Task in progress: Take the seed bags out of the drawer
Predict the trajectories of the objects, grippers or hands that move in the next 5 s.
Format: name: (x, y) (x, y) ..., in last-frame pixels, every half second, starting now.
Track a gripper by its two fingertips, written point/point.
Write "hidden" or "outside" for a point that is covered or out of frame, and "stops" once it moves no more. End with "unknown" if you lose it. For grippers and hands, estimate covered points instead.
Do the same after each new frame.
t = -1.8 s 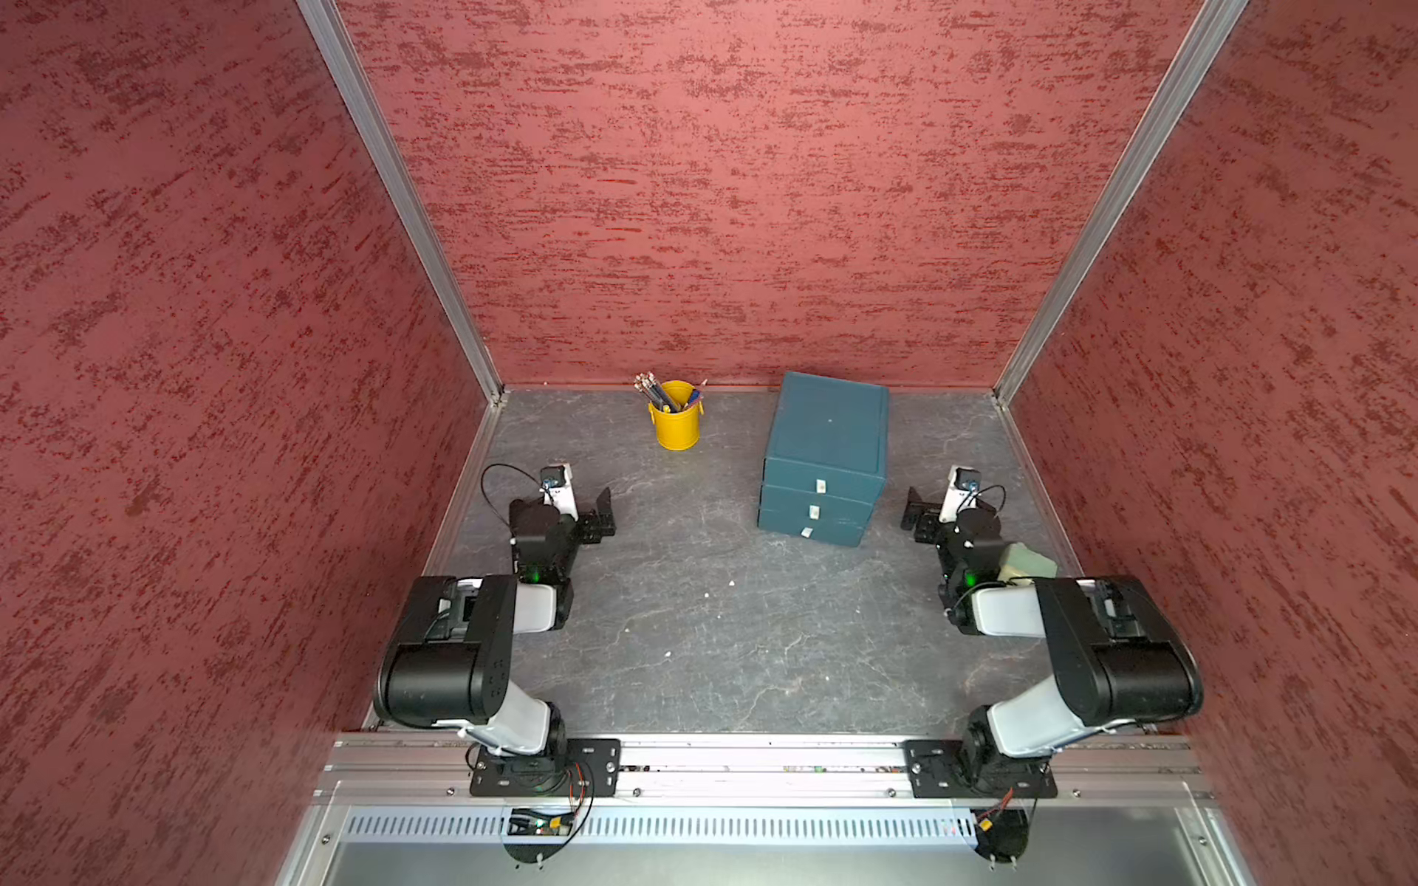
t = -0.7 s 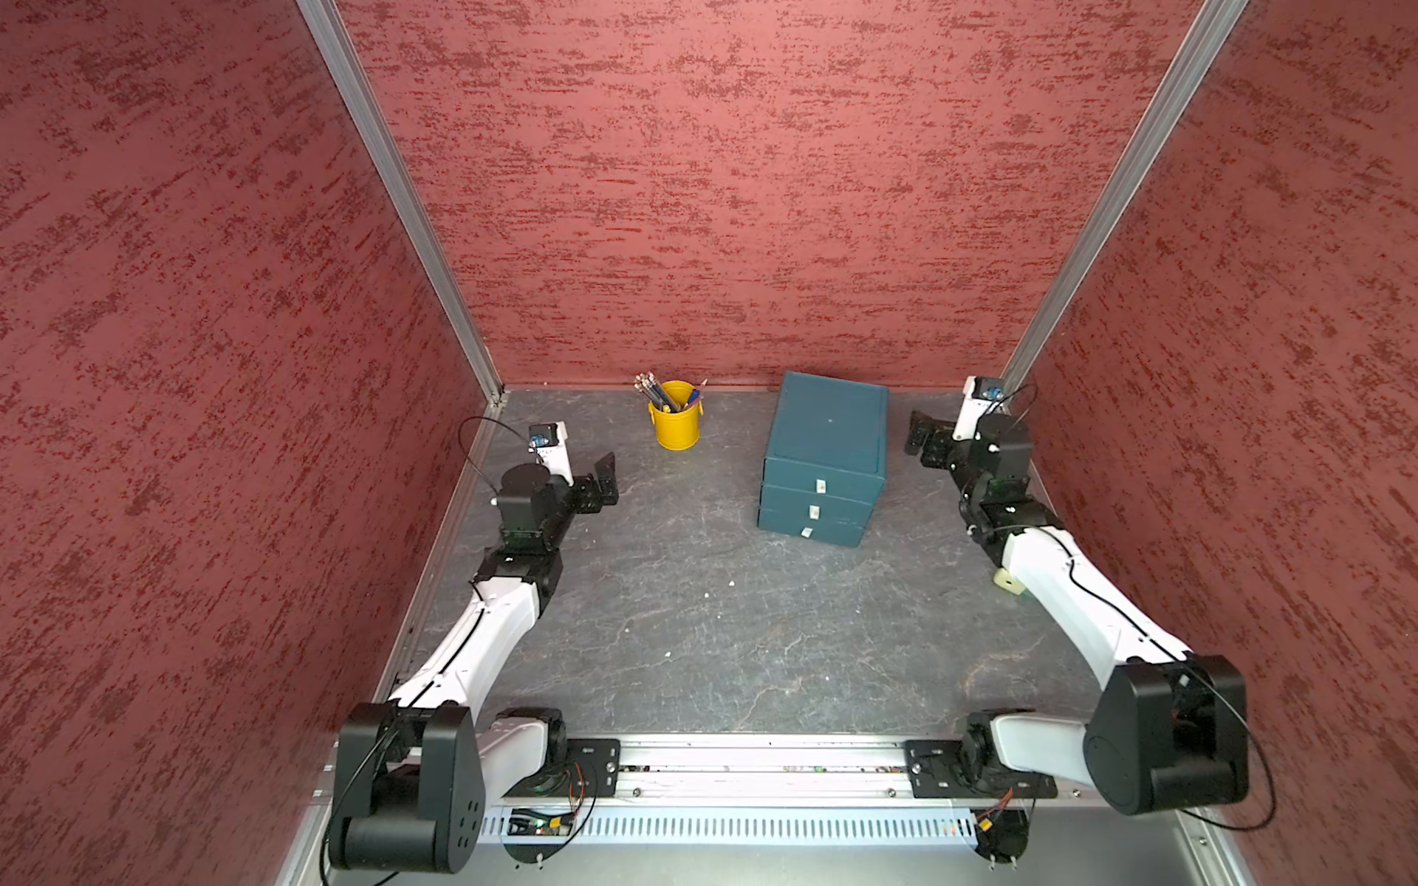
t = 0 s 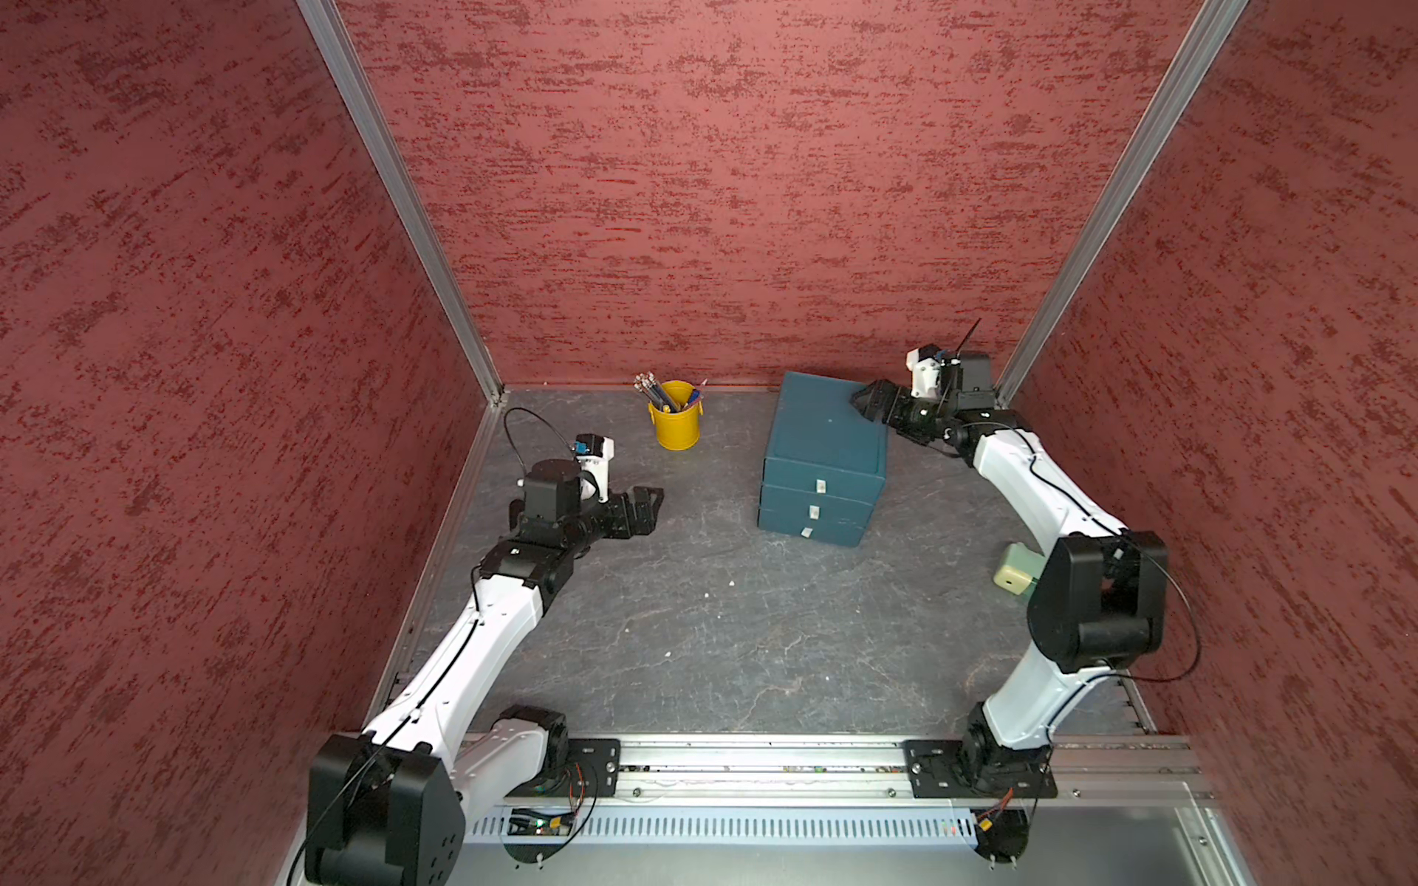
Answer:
teal drawer cabinet: (824, 456) (802, 458) (753, 474) (732, 485) (732, 490) (748, 492) stops
teal top drawer: (824, 441) (802, 441) (752, 457) (730, 467) (731, 472) (747, 473) (749, 474) (749, 474) (749, 474) (751, 480) (755, 495)
teal middle drawer: (820, 467) (799, 467) (751, 483) (730, 494) (730, 498) (744, 499) stops
robot's left gripper: (612, 492)/(661, 492) (618, 500)/(666, 502) (613, 494)/(662, 496) (626, 480)/(672, 480) (669, 485)/(711, 485) (688, 502)/(731, 503) (688, 508)/(726, 505) (691, 503)/(719, 500) (691, 500)/(717, 497) (692, 498)/(715, 496) (686, 486)/(707, 485)
robot's right gripper: (854, 397)/(890, 416) (823, 403)/(857, 416) (763, 435)/(794, 436) (746, 455)/(778, 451) (773, 455)/(815, 457) (754, 532)/(805, 532) (764, 548)/(804, 557) (768, 530)/(791, 538) (764, 523)/(776, 528) (772, 524)/(773, 525) (769, 542)/(770, 542)

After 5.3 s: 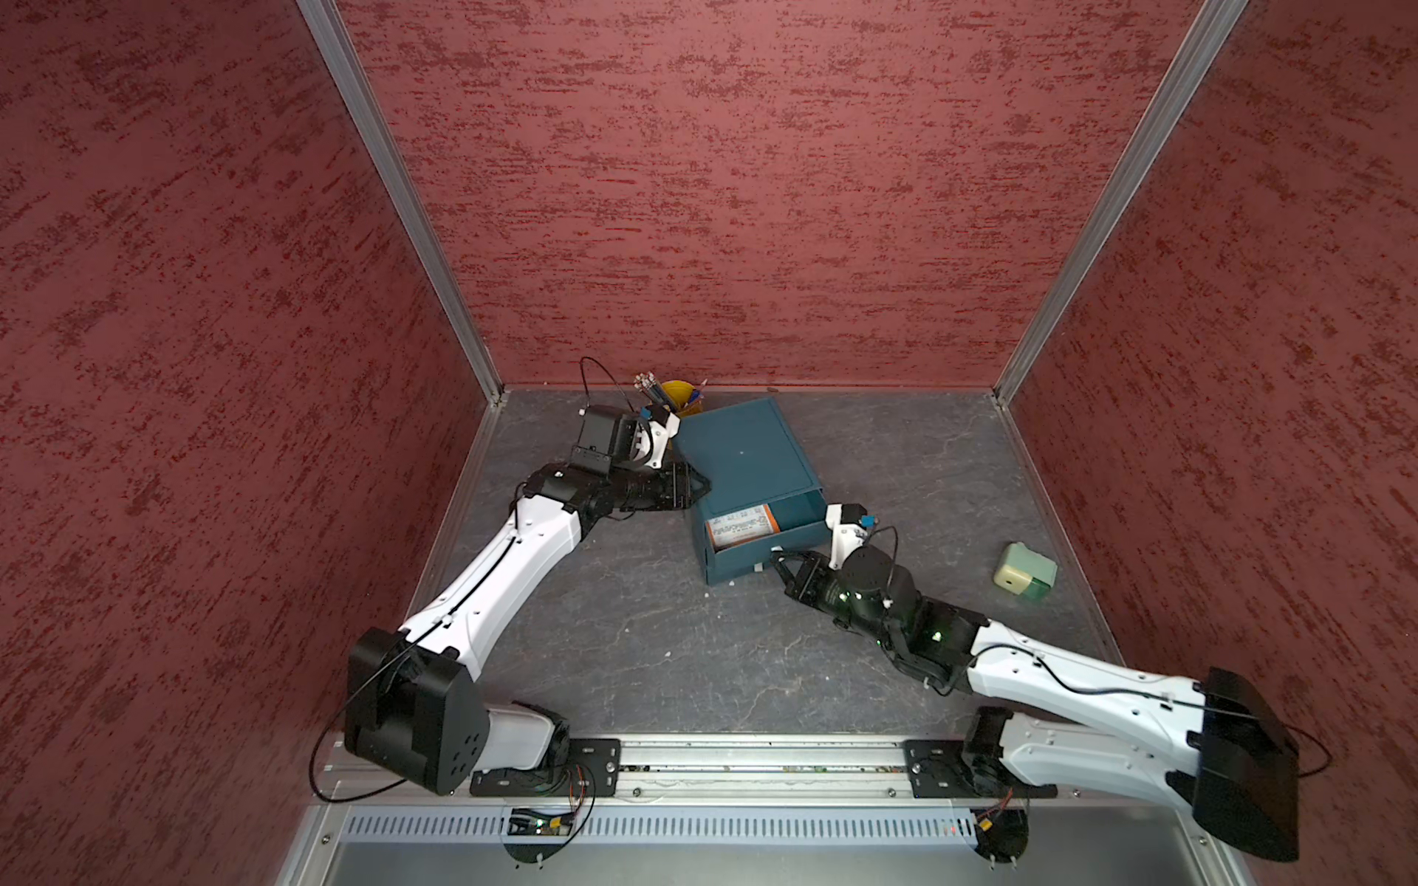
teal top drawer: (758, 503) (762, 522) (766, 539) (770, 551) stops
orange seed bag: (740, 512) (742, 530) (745, 543) stops
robot's right gripper: (771, 559)/(772, 559) (775, 580)/(776, 581) (778, 601)/(779, 602) (785, 608)/(787, 608) (774, 611)/(798, 619) (770, 590)/(820, 599) (772, 536)/(830, 533) (760, 541)/(805, 535) (759, 550)/(797, 546) (760, 544)/(793, 540) (740, 547)/(768, 544)

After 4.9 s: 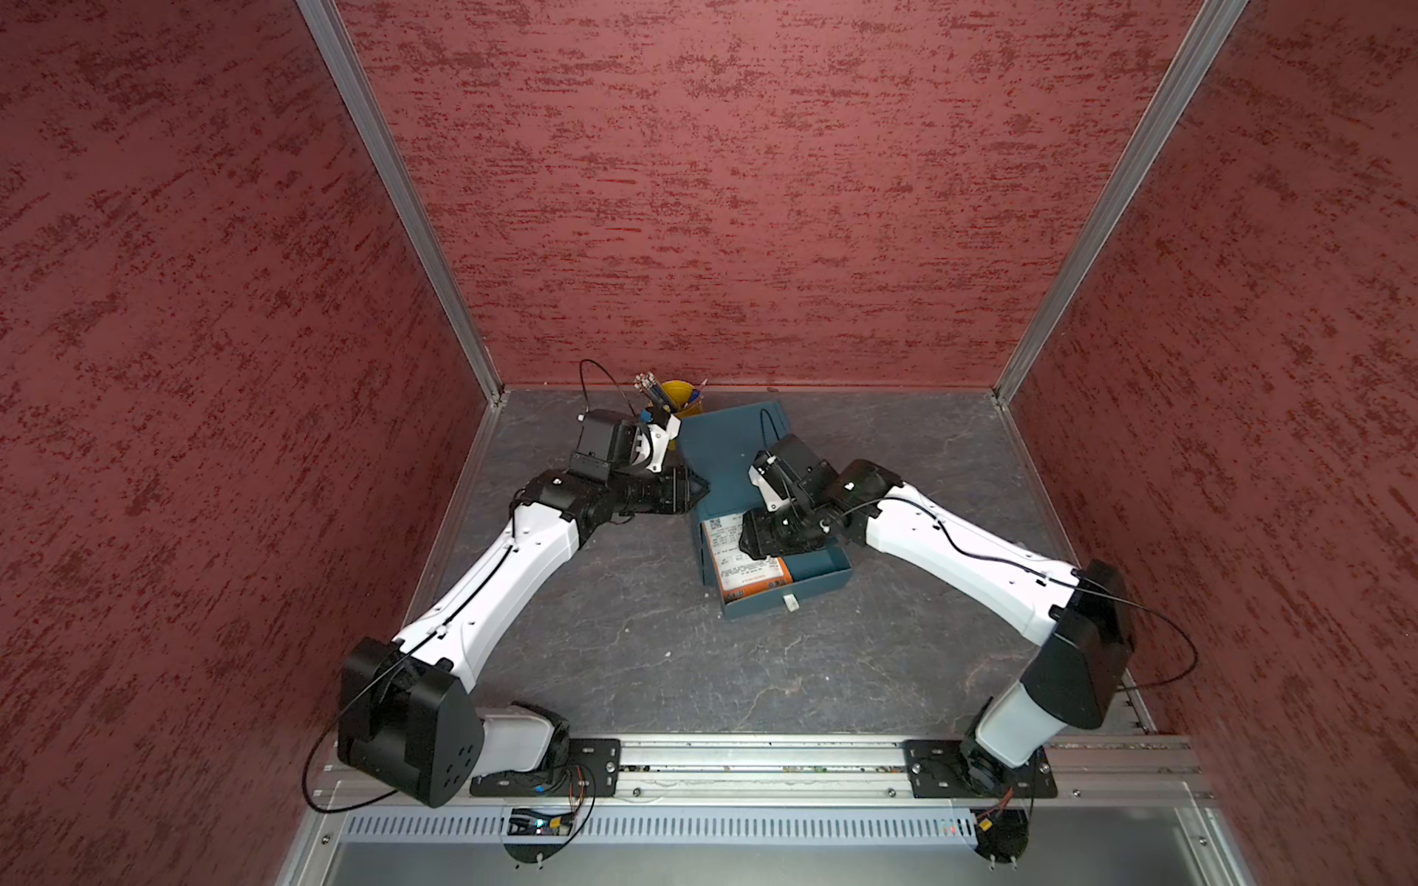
orange seed bag: (747, 554) (747, 554) (745, 554) (747, 553) (751, 552) (766, 551) (783, 546) (820, 543) (870, 496) (886, 485) (873, 492)
robot's right gripper: (740, 547)/(769, 543) (747, 545)/(766, 544) (756, 544)/(757, 544) (758, 541)/(759, 541) (764, 535)/(765, 535) (782, 529)/(783, 530) (794, 530)/(795, 531) (838, 528)/(839, 529) (903, 476)/(904, 477) (906, 476)/(907, 476) (892, 484)/(893, 484)

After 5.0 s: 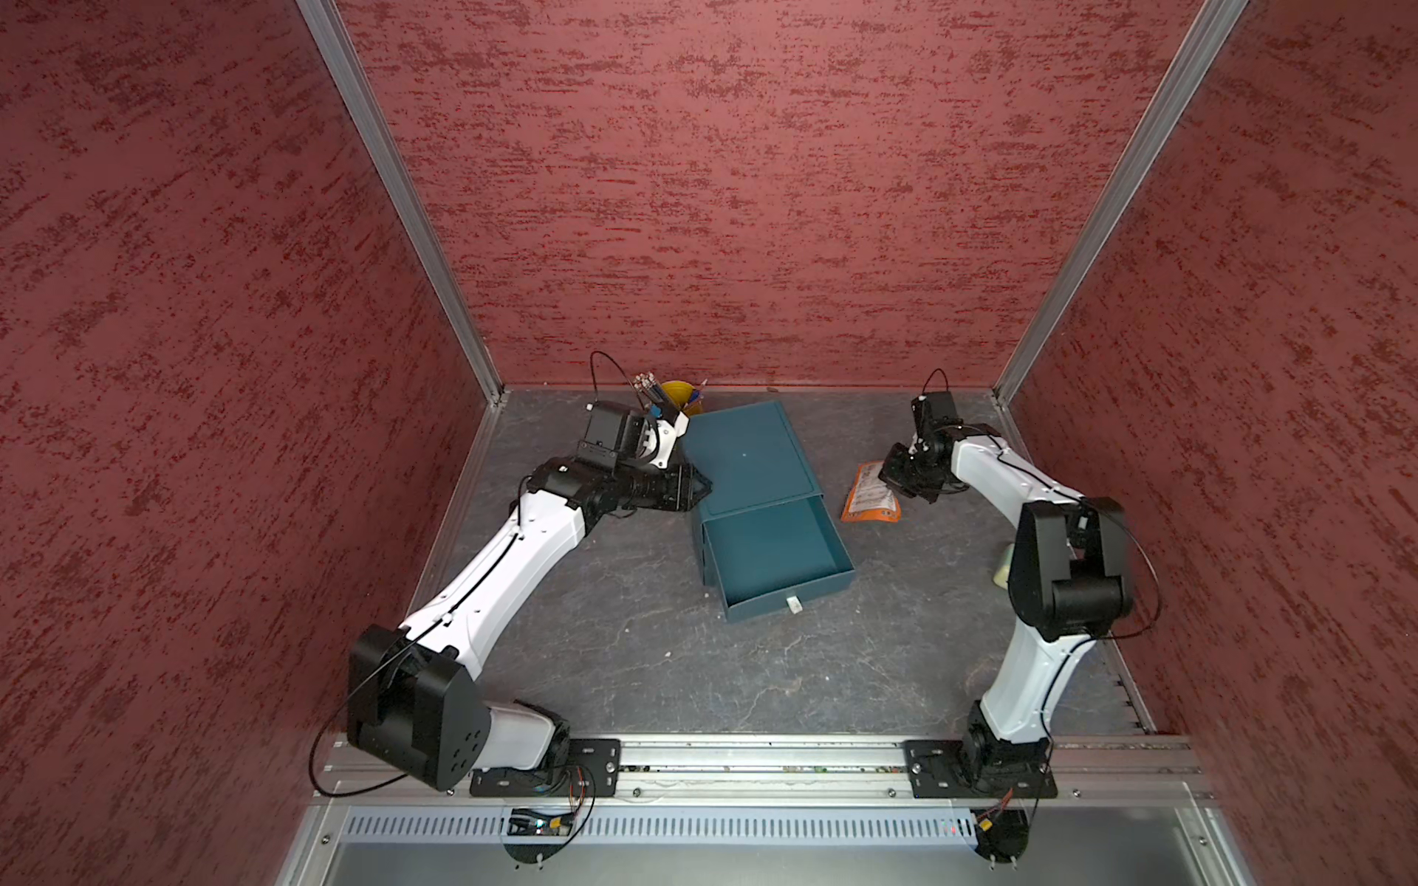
teal top drawer: (776, 556) (776, 556) (776, 556) (776, 556) (776, 556) (774, 553) (768, 534) (758, 501) (751, 477) stops
robot's right gripper: (892, 484)/(893, 484) (884, 483)/(905, 494) (874, 489)/(908, 503) (841, 564)/(890, 564) (792, 634)/(837, 617) (774, 613)/(811, 601) (766, 580)/(802, 570) (749, 552)/(786, 542) (737, 532)/(775, 524) (732, 532)/(774, 524) (751, 573)/(790, 574)

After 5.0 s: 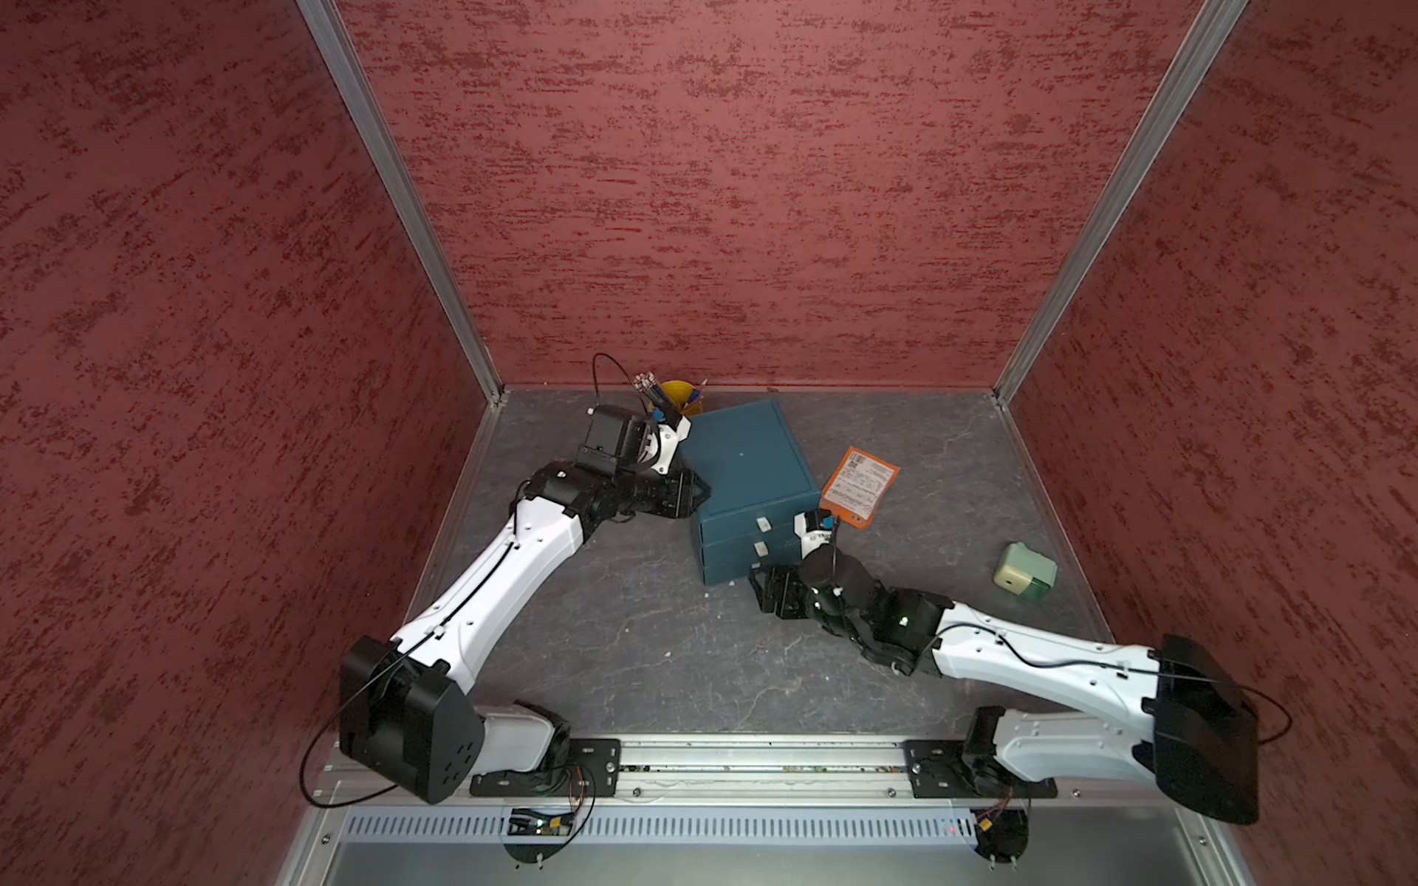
teal middle drawer: (747, 501) (747, 501) (747, 501) (747, 501) (747, 502) (753, 522) (763, 553) (769, 574) stops
robot's right gripper: (751, 573)/(790, 574) (754, 555)/(779, 567) (756, 549)/(771, 560) (756, 546)/(764, 553) (759, 547)/(760, 548) (766, 561)/(767, 562) (777, 601)/(778, 602) (788, 623)/(790, 624) (790, 632)/(792, 633) (786, 631)/(804, 639) (783, 603)/(827, 615)

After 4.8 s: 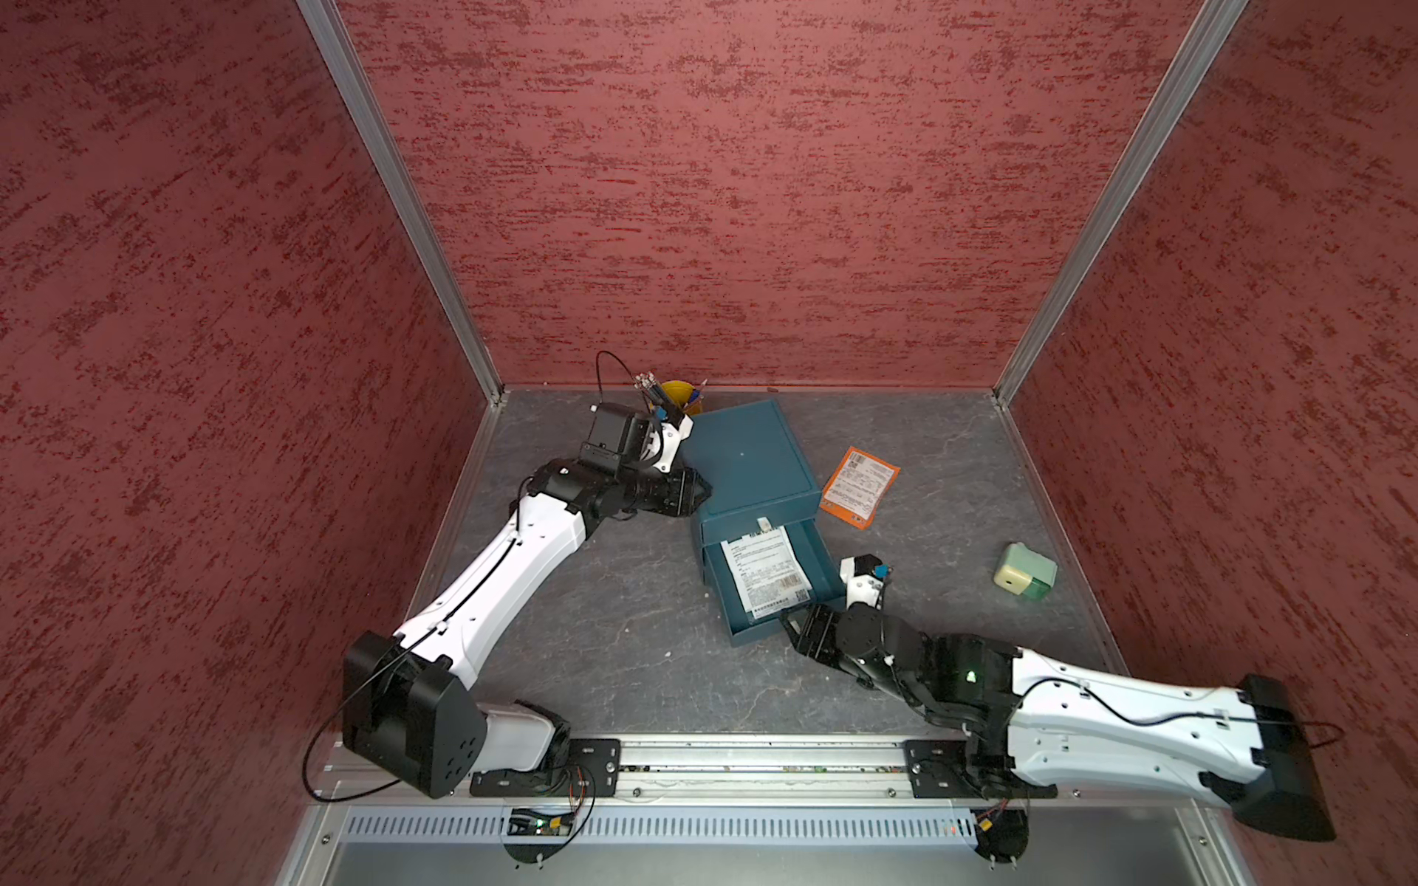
teal middle drawer: (773, 583) (773, 583) (773, 583) (773, 583) (775, 578) (774, 573) (772, 568) (770, 563) stops
white seed bag: (767, 574) (767, 574) (767, 574) (767, 574) (767, 569) (764, 565) (760, 561) (755, 557) stops
robot's right gripper: (781, 616)/(811, 628) (793, 556)/(847, 567) (764, 566)/(818, 559) (769, 576)/(814, 570) (781, 575)/(821, 572) (782, 571)/(821, 568) (764, 576)/(802, 573) (758, 573)/(798, 573) (747, 567)/(780, 571) (746, 565)/(765, 568) (762, 536)/(792, 539)

